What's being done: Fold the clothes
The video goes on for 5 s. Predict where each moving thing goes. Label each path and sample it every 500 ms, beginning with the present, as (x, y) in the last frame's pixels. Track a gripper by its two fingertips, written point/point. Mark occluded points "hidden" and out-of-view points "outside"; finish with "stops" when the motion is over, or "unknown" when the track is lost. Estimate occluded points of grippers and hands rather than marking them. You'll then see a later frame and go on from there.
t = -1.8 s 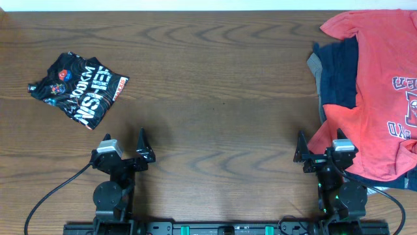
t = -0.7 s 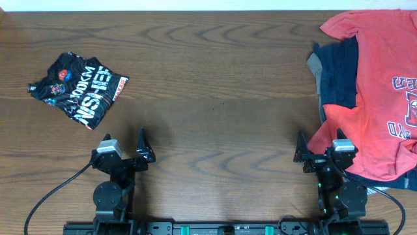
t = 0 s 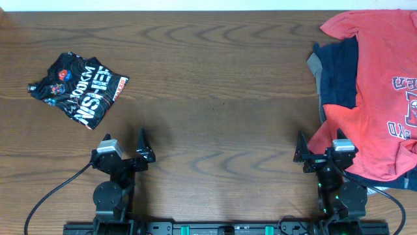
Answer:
red soccer t-shirt: (384, 97) (384, 97) (384, 97) (384, 97) (384, 97) (384, 97) (384, 91) (380, 72) (347, 75) (331, 85) (327, 91)
robot's left gripper: (111, 135)/(143, 130) (114, 137)/(146, 132) (116, 147)/(149, 141) (119, 151)/(152, 144) (121, 152)/(153, 146) (122, 152)/(154, 146) (122, 152)/(154, 146) (122, 152)/(154, 145) (122, 152)/(154, 145) (122, 152)/(154, 145) (123, 149)/(154, 140)
robot's right gripper: (301, 132)/(336, 130) (299, 132)/(333, 131) (303, 125)/(338, 127) (301, 124)/(334, 127) (299, 142)/(328, 145) (313, 143)/(320, 145) (318, 148)/(318, 148) (326, 52)/(326, 52) (243, 61)/(243, 61) (204, 89)/(204, 89) (197, 96)/(223, 78)

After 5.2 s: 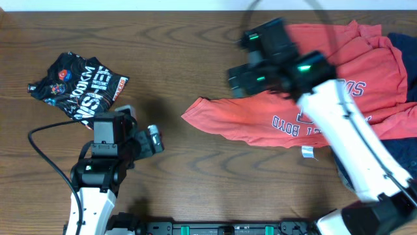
red soccer t-shirt: (326, 93) (323, 93) (323, 93) (292, 90) (262, 87) (229, 86) (225, 85) (220, 87) (207, 89) (201, 87) (201, 87)
robot's left gripper: (132, 140)/(162, 132) (178, 141)/(203, 130) (226, 134)/(247, 124) (220, 112)/(221, 112) (142, 76)/(142, 75) (130, 89)/(145, 72) (184, 139)/(205, 124) (195, 131)/(196, 131) (124, 132)/(140, 115) (162, 149)/(185, 134) (185, 142)/(200, 134)
robot's right gripper: (235, 80)/(269, 71) (309, 78)/(346, 85) (318, 83)/(355, 92) (319, 84)/(357, 93) (320, 84)/(359, 93) (320, 86)/(359, 95) stops

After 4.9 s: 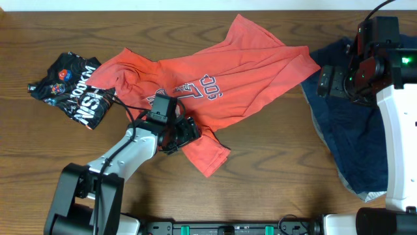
robot's left gripper: (184, 143)/(201, 133) (178, 168)/(184, 165) (165, 159)/(183, 149) (191, 140)/(210, 134) (200, 139)/(203, 137) (198, 142)/(199, 142) (195, 144)/(210, 136) (203, 141)/(207, 139) (191, 156)/(191, 156) (141, 175)/(142, 175) (122, 166)/(123, 166)
robot's right gripper: (320, 88)/(359, 97) (320, 88)/(359, 97) (320, 88)/(359, 97) (320, 88)/(359, 97) (320, 88)/(358, 97) (320, 88)/(358, 97) (320, 88)/(358, 97) (320, 89)/(358, 98) (320, 90)/(358, 99) (316, 99)/(352, 107) (318, 89)/(318, 89)

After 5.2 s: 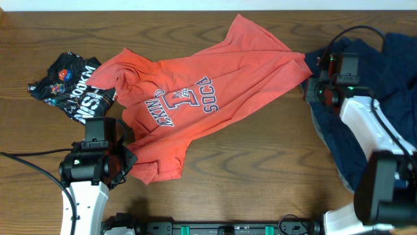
navy blue garment: (367, 111) (376, 114) (390, 119) (391, 121) (387, 121) stops
robot's right gripper: (312, 87)/(312, 87) (306, 79)/(306, 79) (378, 93)/(381, 94) (348, 80)/(356, 83) (289, 75)/(300, 76) (285, 67)/(298, 69) (283, 73)/(296, 75) (291, 73)/(291, 73) (288, 69)/(296, 71) (288, 69)/(296, 71) (293, 71)/(293, 71)

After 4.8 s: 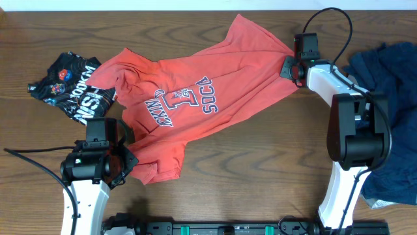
red soccer t-shirt: (194, 91) (200, 95) (209, 105) (212, 108) (212, 108) (214, 105) (217, 92) (229, 104) (241, 116) (235, 55) (202, 10)
robot's left gripper: (122, 167)/(123, 167) (122, 167)/(123, 167) (122, 168)/(123, 167) (122, 168)/(123, 168) (122, 168)/(123, 168) (126, 155)/(126, 155) (110, 109)/(111, 109) (74, 87)/(75, 87) (90, 51)/(91, 50) outside outside
robot's right gripper: (293, 70)/(293, 70) (305, 80)/(305, 80) (321, 111)/(323, 112) (326, 129)/(326, 129) (329, 136)/(329, 136) (329, 127)/(329, 127) (365, 74)/(365, 74) outside (403, 40)/(403, 40) outside outside

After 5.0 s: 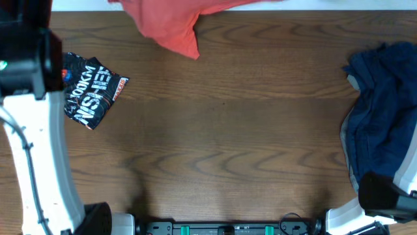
red soccer t-shirt: (202, 10) (225, 62) (237, 94) (233, 105) (232, 100) (234, 92) stops
robot's left gripper: outside (112, 75)/(113, 75) (129, 154)/(130, 153) (120, 162)/(121, 162) (117, 130)/(117, 130) (123, 103)/(124, 103) (131, 95)/(131, 95) (123, 110)/(149, 95) (126, 141)/(153, 127) (136, 142)/(148, 136) (138, 136)/(140, 136)
robot's right gripper: outside (383, 68)/(383, 68) (361, 135)/(361, 135) (356, 155)/(356, 155) (353, 127)/(353, 127) (352, 99)/(352, 99) (347, 96)/(347, 96) (340, 87)/(349, 92) (337, 106)/(337, 106) (331, 114)/(331, 114) (330, 114)/(330, 114)

